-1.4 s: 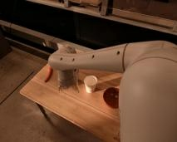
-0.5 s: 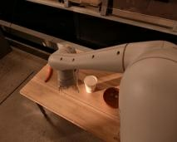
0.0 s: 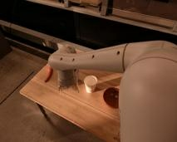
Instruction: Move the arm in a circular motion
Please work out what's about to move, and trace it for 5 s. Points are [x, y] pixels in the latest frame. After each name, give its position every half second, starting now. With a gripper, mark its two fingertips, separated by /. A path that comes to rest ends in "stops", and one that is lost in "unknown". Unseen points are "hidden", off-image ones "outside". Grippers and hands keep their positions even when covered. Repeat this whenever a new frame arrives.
robot's right gripper: [61, 93]/[79, 91] [61, 93]/[79, 91] [61, 93]/[79, 91] [57, 87]/[74, 84] [47, 87]/[63, 81] [41, 93]/[58, 85] [57, 87]/[74, 81] [60, 79]/[75, 74] [42, 84]/[58, 77] [38, 89]/[56, 81] [62, 79]/[79, 74]

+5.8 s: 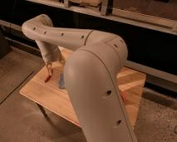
robot's right gripper: [52, 76]/[68, 69] [42, 87]/[58, 79] [53, 86]/[70, 79] [67, 75]/[84, 71] [52, 77]/[68, 70] [38, 87]/[53, 76] [47, 88]/[64, 77] [67, 86]/[85, 79] [76, 76]/[93, 71] [64, 70]/[80, 65] [45, 75]/[61, 67]

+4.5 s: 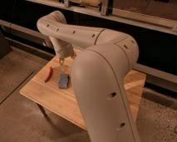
robot's right gripper: [64, 70]/[80, 65] [45, 75]/[61, 67] [37, 86]/[54, 76] [58, 81]/[75, 73] [84, 73]/[103, 70] [72, 73]/[88, 68] [48, 77]/[63, 70] [41, 82]/[57, 73] [55, 83]/[72, 75] [74, 78]/[92, 72] [67, 70]/[84, 63]

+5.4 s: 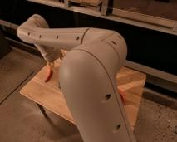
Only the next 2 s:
robot's right gripper: [56, 72]/[70, 63] [50, 85]/[64, 72] [61, 93]/[75, 80] [76, 82]/[92, 74] [67, 73]/[83, 65]

